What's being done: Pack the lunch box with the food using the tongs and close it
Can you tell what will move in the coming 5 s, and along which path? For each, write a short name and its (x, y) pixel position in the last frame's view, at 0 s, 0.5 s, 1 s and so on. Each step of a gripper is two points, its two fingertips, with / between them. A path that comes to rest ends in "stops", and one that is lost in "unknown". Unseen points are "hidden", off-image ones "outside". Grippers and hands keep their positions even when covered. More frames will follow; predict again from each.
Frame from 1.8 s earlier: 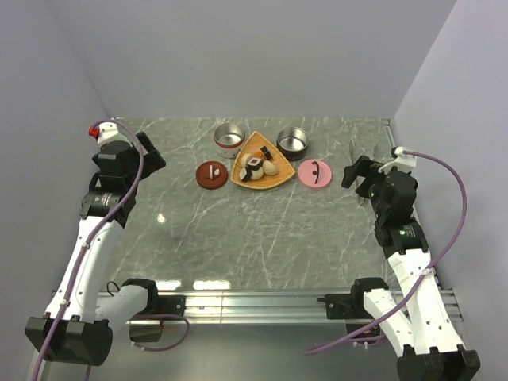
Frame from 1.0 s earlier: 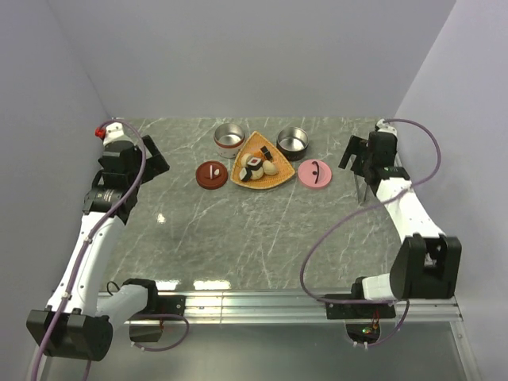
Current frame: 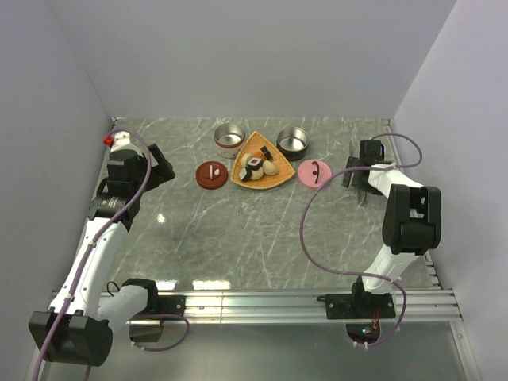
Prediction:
metal tongs: (363, 172) (364, 172) (364, 172) (364, 172) (364, 172) (364, 172) (365, 168) (367, 159) (340, 156) (304, 150) (290, 156)
robot's right gripper: (350, 186)/(373, 192) (357, 186)/(375, 191) (356, 186)/(372, 191) (359, 179)/(372, 183) (356, 177)/(377, 184) (356, 183)/(373, 188) (357, 186)/(368, 189) (364, 168)/(373, 171) (343, 166)/(352, 168) (312, 163)/(321, 162) (294, 168)/(303, 166)

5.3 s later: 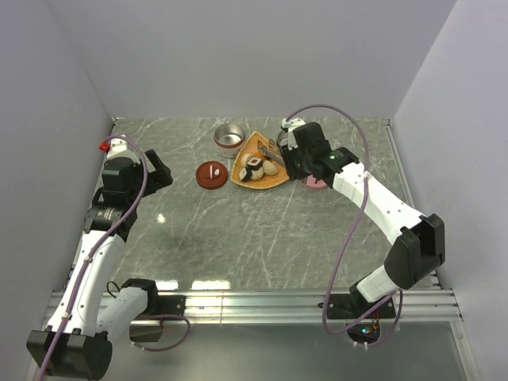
metal tongs: (281, 160) (279, 162) (279, 162) (282, 152) (289, 143) (302, 148) (298, 153) (282, 161) (270, 182) (268, 185) (267, 185)
seaweed-wrapped sushi piece: (266, 153) (266, 153) (267, 151) (269, 139) (277, 129) (291, 140) hidden hidden hidden hidden hidden
robot's right gripper: (289, 172)/(297, 168) (285, 173)/(294, 168) (287, 173)/(292, 169) (286, 154)/(291, 151) (301, 147)/(307, 144) (311, 155)/(320, 152) (308, 155)/(318, 152) (287, 175)/(296, 172) (276, 195)/(285, 192) (274, 197)/(282, 194) (272, 197)/(281, 194)

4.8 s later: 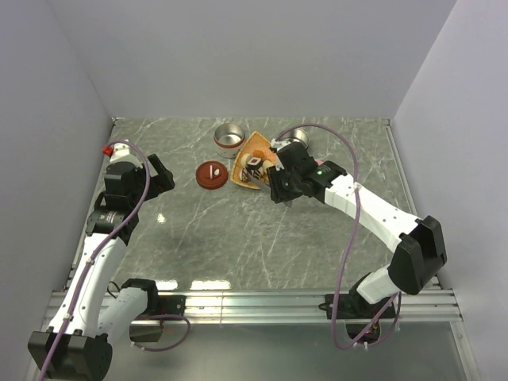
metal tongs: (268, 185) (265, 183) (266, 174) (278, 153) (306, 141) (307, 142) (303, 145) (279, 163) (276, 167) stops
seaweed-wrapped sushi piece: (245, 174) (246, 173) (248, 164) (261, 141) (295, 130) (291, 139) (291, 139) (291, 139) hidden hidden hidden
robot's right gripper: (272, 197)/(281, 195) (269, 196)/(277, 193) (266, 186)/(272, 184) (282, 165)/(288, 164) (311, 153)/(317, 152) (310, 152)/(319, 151) (306, 153)/(316, 152) (283, 176)/(293, 174) (282, 179)/(291, 176) (283, 183)/(292, 179) (284, 182)/(293, 177)

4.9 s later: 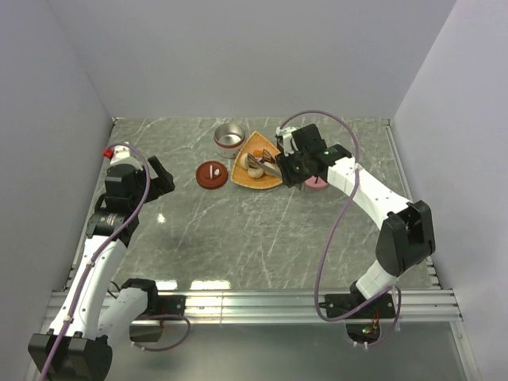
metal tongs: (276, 168) (275, 167) (275, 165) (275, 161) (276, 156) (293, 146) (309, 138) (311, 137) (311, 136) (308, 140) (279, 156)
sushi roll with red centre: (256, 163) (256, 163) (256, 163) (256, 159) (256, 152) (277, 140) (296, 132) (299, 132) (298, 140) (298, 143) hidden
robot's right gripper: (284, 182)/(293, 177) (283, 176)/(292, 171) (283, 179)/(289, 175) (282, 172)/(288, 168) (282, 164)/(288, 161) (296, 158)/(303, 155) (315, 149)/(322, 147) (318, 148)/(325, 146) (315, 148)/(325, 146) (312, 149)/(322, 147) (281, 170)/(290, 167)

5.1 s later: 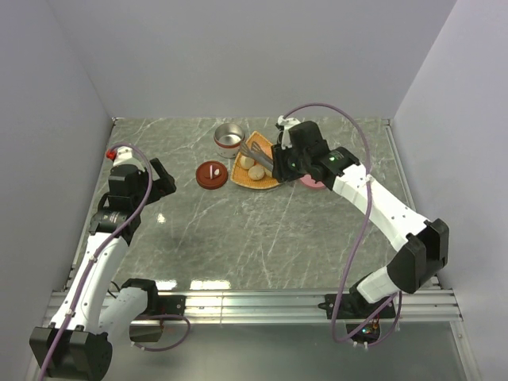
metal tongs: (268, 162) (266, 165) (265, 166) (262, 167) (260, 168) (257, 162) (247, 135) (248, 136) (247, 140) (272, 159) (283, 179)
round beige bun: (247, 160) (247, 160) (247, 160) (247, 160) (246, 161) (242, 153) (229, 121) (228, 138) stops
robot's left gripper: (147, 189)/(173, 178) (152, 183)/(178, 174) (154, 181)/(179, 172) (153, 181)/(179, 172) (153, 183)/(179, 174) (153, 183)/(178, 174) (152, 183)/(178, 174) (150, 184)/(177, 175) (150, 184)/(177, 175) stops
robot's right gripper: (274, 174)/(282, 172) (273, 178)/(281, 175) (270, 180)/(278, 178) (267, 177)/(275, 175) (264, 180)/(271, 178) (263, 173)/(268, 171) (253, 147)/(258, 145) (248, 149)/(255, 146) (250, 152)/(259, 149) (277, 172)/(287, 168) (287, 191)/(297, 188)

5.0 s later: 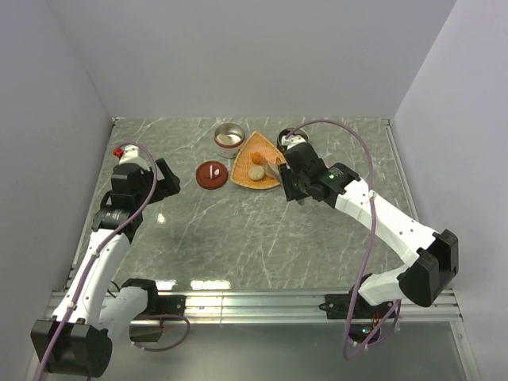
metal tongs: (284, 180) (283, 179) (283, 174) (274, 153) (255, 142) (245, 137) (243, 135) (262, 160) (273, 180) stops
round beige bun: (271, 169) (271, 169) (269, 164) (258, 141) (239, 130) (232, 136) stops
robot's right gripper: (287, 192)/(297, 188) (285, 191)/(293, 187) (289, 188)/(293, 186) (280, 163)/(285, 162) (258, 150)/(262, 149) (249, 145)/(257, 142) (248, 146)/(258, 142) (270, 169)/(280, 165) (278, 191)/(288, 187) (275, 191)/(284, 186) (275, 192)/(283, 186)

